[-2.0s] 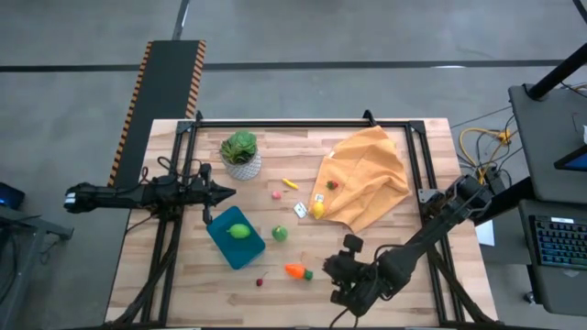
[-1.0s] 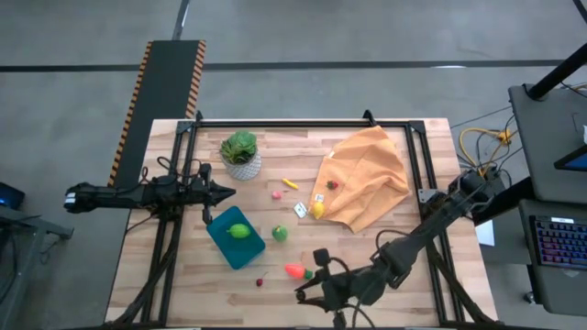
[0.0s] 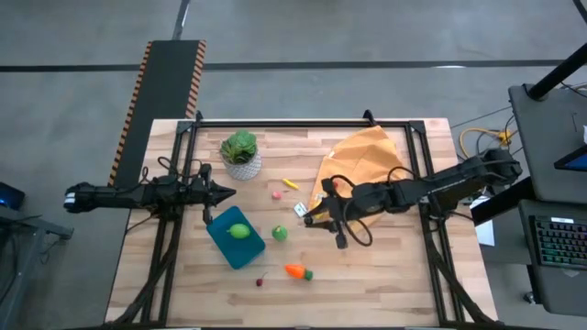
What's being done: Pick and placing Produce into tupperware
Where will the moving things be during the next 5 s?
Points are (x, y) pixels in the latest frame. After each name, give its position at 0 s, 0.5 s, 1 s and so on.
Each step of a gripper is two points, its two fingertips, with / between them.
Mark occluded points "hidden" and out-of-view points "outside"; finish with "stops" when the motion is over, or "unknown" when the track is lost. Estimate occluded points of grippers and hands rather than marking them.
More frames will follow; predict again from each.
dark blackberry: (308, 221) (306, 227) (286, 237) (262, 247) (257, 248) (259, 246) (259, 246) (259, 246) (257, 247) (249, 255) (243, 260)
right gripper: (304, 216)/(305, 226) (302, 222)/(304, 232) (282, 232)/(283, 242) (259, 242)/(261, 251) (254, 243)/(255, 252) (256, 240)/(257, 249) (256, 240)/(257, 249) (256, 240)/(257, 249) (256, 239)/(258, 250) (249, 224)/(254, 238) (251, 204)/(255, 216)

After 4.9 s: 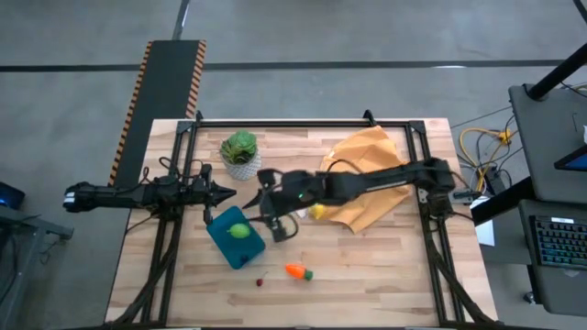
right gripper: (242, 208)/(247, 220) (285, 188)/(289, 201) (317, 176)/(318, 188) (324, 178)/(324, 190) (324, 182)/(324, 195) (326, 178)/(327, 191) (329, 178)/(329, 191) stops

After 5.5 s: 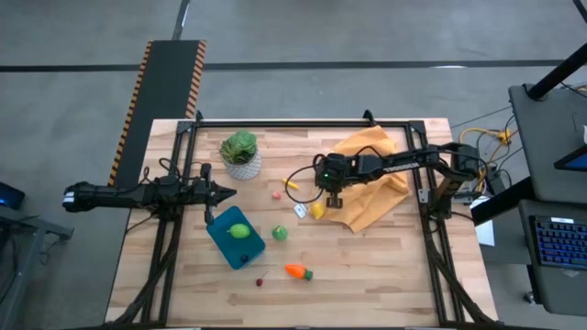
red strawberry: hidden hidden (313, 187) (309, 195) (277, 220) (256, 236) (254, 245) stops
right gripper: (329, 181)/(330, 189) (321, 180)/(322, 188) (309, 184)/(312, 192) (305, 192)/(308, 199) (273, 218)/(277, 224) (252, 233)/(256, 240) (250, 242)/(254, 250) stops

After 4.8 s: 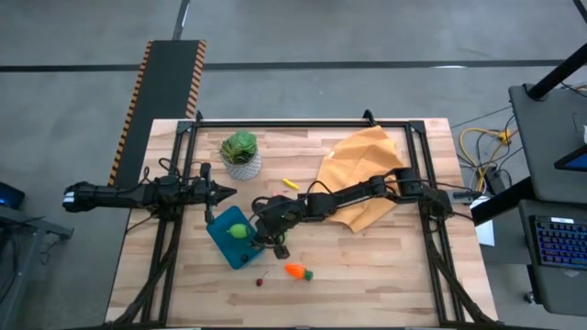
right gripper: (250, 242)/(254, 249) (249, 238)/(256, 250) (241, 218)/(247, 229) (267, 176)/(270, 186) (285, 172)/(287, 184) (287, 173)/(287, 185) (289, 174)/(287, 185) (292, 173)/(288, 183) (294, 176)/(288, 184) stops

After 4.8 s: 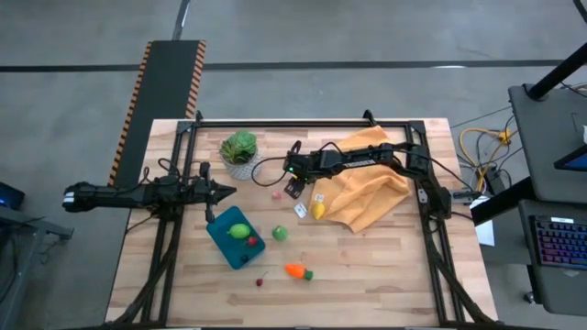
small yellow banana: hidden hidden hidden hidden hidden (275, 200) (267, 213) (254, 227) (250, 236) (248, 242) (248, 243)
right gripper: (293, 180)/(289, 187) (293, 180)/(289, 187) (293, 181)/(290, 186) (289, 182)/(286, 187) (279, 189)/(278, 193) (272, 198)/(272, 202) (264, 211)/(264, 216) (252, 225)/(253, 230) (249, 234)/(250, 239) (247, 240)/(248, 244) (248, 241)/(249, 246)

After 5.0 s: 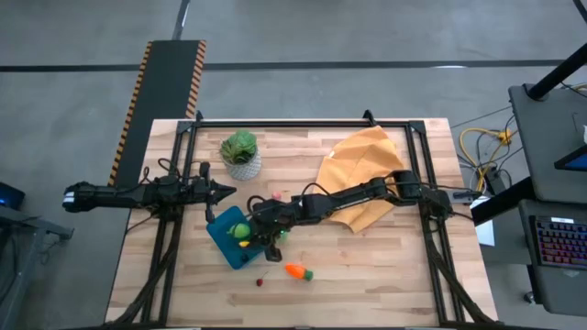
right gripper: (248, 241)/(249, 246) (248, 242)/(249, 247) (246, 239)/(250, 250) (245, 214)/(249, 225) (275, 194)/(275, 208) (305, 188)/(298, 199) (312, 191)/(305, 202) (316, 197)/(308, 209) (319, 201)/(311, 214) stops

